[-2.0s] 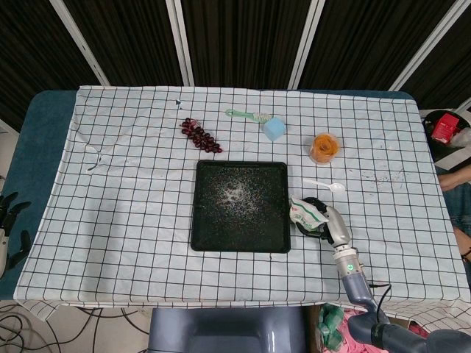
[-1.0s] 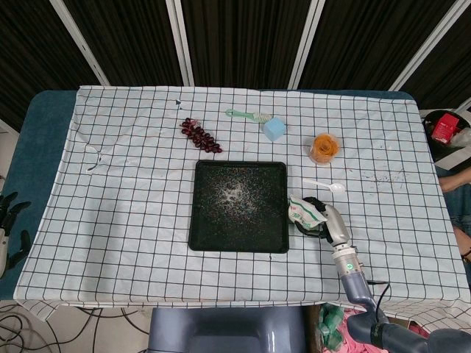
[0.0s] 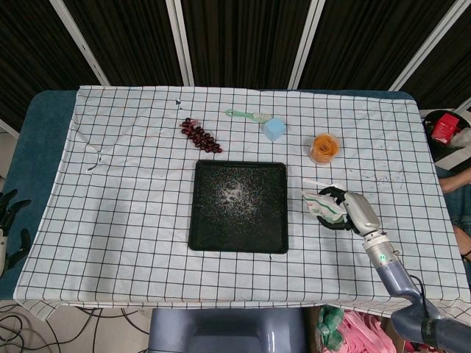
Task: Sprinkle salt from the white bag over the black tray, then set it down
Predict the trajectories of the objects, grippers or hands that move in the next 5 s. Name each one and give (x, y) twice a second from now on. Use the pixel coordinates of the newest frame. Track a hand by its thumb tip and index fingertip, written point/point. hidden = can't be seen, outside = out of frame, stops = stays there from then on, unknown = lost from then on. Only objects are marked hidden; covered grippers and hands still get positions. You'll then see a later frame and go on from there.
white and green salt bag: (325, 207) (315, 210) (301, 204) (293, 204) (289, 203) (286, 200) (287, 195) (286, 195) (283, 195) (279, 197) (275, 197)
right robot hand: (318, 216)/(319, 193) (311, 221)/(309, 196) (301, 215)/(296, 189) (295, 216)/(288, 189) (294, 214)/(287, 188) (294, 211)/(288, 185) (298, 205)/(289, 182) (300, 204)/(288, 182) (296, 205)/(285, 182) (291, 207)/(280, 183) (281, 208)/(276, 183)

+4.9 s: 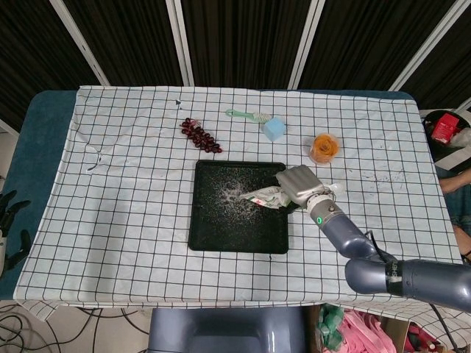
white and green salt bag: (274, 198) (277, 196) (298, 192) (311, 198) (313, 200) (307, 203) (303, 206) stops
right robot hand: (282, 208)/(276, 183) (277, 207)/(278, 180) (294, 202)/(295, 177) (306, 207)/(309, 183) (307, 208)/(312, 186) (300, 210)/(306, 189) (295, 212)/(301, 192) (294, 212)/(297, 194) (296, 212)/(297, 194) (299, 214)/(300, 193) (305, 214)/(307, 189)

